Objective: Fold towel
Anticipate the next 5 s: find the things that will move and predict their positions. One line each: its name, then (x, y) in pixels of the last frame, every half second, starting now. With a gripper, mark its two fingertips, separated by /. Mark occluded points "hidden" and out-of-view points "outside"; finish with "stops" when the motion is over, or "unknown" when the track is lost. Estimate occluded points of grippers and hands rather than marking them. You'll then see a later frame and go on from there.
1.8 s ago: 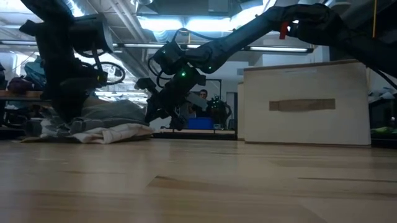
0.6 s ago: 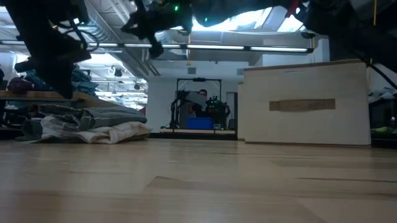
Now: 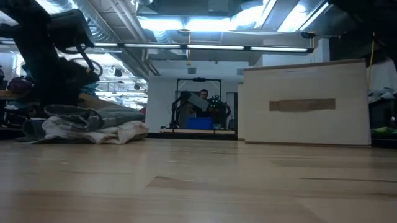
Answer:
stack of folded towels: (85, 125) (89, 124) (92, 124) stops
beige fabric storage box: (305, 104) (305, 104) (305, 104) (305, 104) (305, 104) (305, 104) (303, 103) (287, 101) (277, 100) stops
robot's left gripper: (77, 123)/(77, 123) (80, 137)/(80, 137) (73, 138)/(73, 138) (108, 91)/(108, 91) (134, 56)/(134, 56) (140, 51)/(140, 51) (140, 52)/(140, 52) (138, 54)/(138, 54) (143, 45)/(143, 45) (126, 28)/(126, 27) (94, 80)/(99, 65)
robot's right gripper: outside outside outside outside (256, 36)/(256, 36) (275, 71)/(275, 71) (253, 79)/(253, 79) (229, 69)/(230, 69) (213, 42)/(213, 42) (198, 14)/(198, 14) (186, 31)/(193, 44)

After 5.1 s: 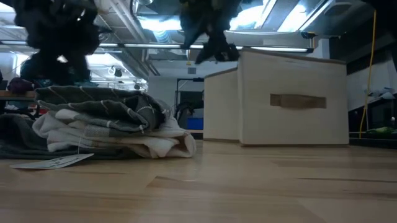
stack of folded towels: (94, 124) (94, 124) (98, 122) (103, 121) (91, 120) (82, 119) (54, 118) (50, 115) (48, 109) (67, 97) (99, 80)
robot's left gripper: (80, 90)/(89, 76) (60, 101)/(72, 90) (51, 117)/(67, 108) (59, 132)/(76, 121) (52, 135)/(69, 125) (40, 138)/(60, 129) (59, 148)/(78, 137) (56, 151)/(73, 140) (65, 139)/(68, 137) (77, 119)/(79, 117) (106, 96)/(108, 94)
robot's right gripper: (185, 41)/(195, 55) (178, 77)/(193, 89) (164, 109)/(180, 119) (166, 127)/(183, 134) (143, 130)/(160, 141) (139, 130)/(157, 141) (113, 120)/(131, 134) (96, 127)/(112, 141) (87, 120)/(90, 124) (92, 98)/(94, 100) (103, 59)/(104, 61)

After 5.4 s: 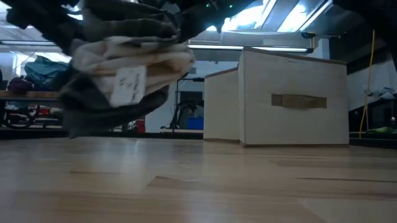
stack of folded towels: (125, 67) (163, 32) (172, 30) (202, 19) (237, 9) (252, 16) (265, 26) (265, 38) (265, 50) hidden hidden
beige fabric storage box: (278, 100) (278, 100) (278, 100) (278, 100) (278, 100) (278, 100) (278, 100) (275, 99) (272, 99) (257, 97) (236, 95)
robot's left gripper: (127, 83)/(128, 81) (152, 50)/(153, 48) (160, 42)/(161, 41) (193, 23)/(193, 22) (221, 10)/(222, 9) (237, 17)/(238, 15) (246, 29)/(246, 28) (253, 39)/(254, 38) (249, 55)/(249, 53) (235, 66)/(236, 65) (207, 89)/(210, 87)
robot's right gripper: (120, 46)/(121, 48) (136, 22)/(137, 24) (151, 19)/(151, 21) (180, 14)/(181, 15) (208, 8)/(209, 9) (227, 17)/(227, 19) (240, 33)/(241, 34) (248, 45)/(249, 46) (250, 60)/(251, 61) (245, 70)/(246, 71) (233, 90)/(234, 90)

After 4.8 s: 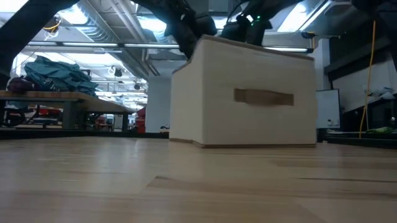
beige fabric storage box: (243, 95) (234, 96) stops
robot's left gripper: (217, 83)/(219, 80) (203, 94)/(205, 93) (197, 96)/(199, 96) (184, 93)/(191, 93) (183, 70)/(190, 68) (158, 62)/(164, 61) (150, 60)/(153, 58) (152, 58)/(155, 56) (152, 54)/(155, 52) (140, 21)/(144, 17) outside
robot's right gripper: (239, 83)/(240, 84) (231, 94)/(233, 95) (230, 99)/(233, 99) (239, 100)/(245, 98) (238, 86)/(244, 86) (222, 79)/(228, 82) (207, 96)/(213, 98) (196, 123)/(203, 125) (187, 90)/(192, 93) (191, 39)/(191, 40) outside

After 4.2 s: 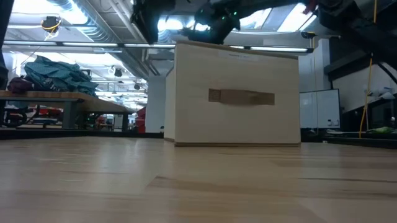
robot's left gripper: (150, 46)/(154, 43) (127, 5)/outside outside outside (96, 19)/(96, 19) (104, 18)/(104, 18) (94, 30)/(94, 30) (91, 52)/(91, 52) (92, 56)/(92, 56) (105, 63)/(105, 63) (91, 95)/(91, 95)
robot's right gripper: (182, 67)/(186, 69) (200, 14)/(200, 15) outside outside outside (288, 22)/(287, 24) (297, 58)/(297, 59) (302, 69)/(301, 71) (305, 105)/(305, 106) (318, 124)/(318, 124) (321, 127)/(320, 127)

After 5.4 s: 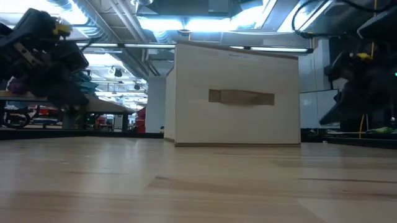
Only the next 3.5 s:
robot's left gripper: (82, 105)/(82, 105) (88, 47)/(88, 46) (86, 35)/(85, 34) stops
robot's right gripper: (319, 120)/(318, 120) (311, 83)/(311, 84) (312, 59)/(312, 61) (316, 45)/(315, 47) stops

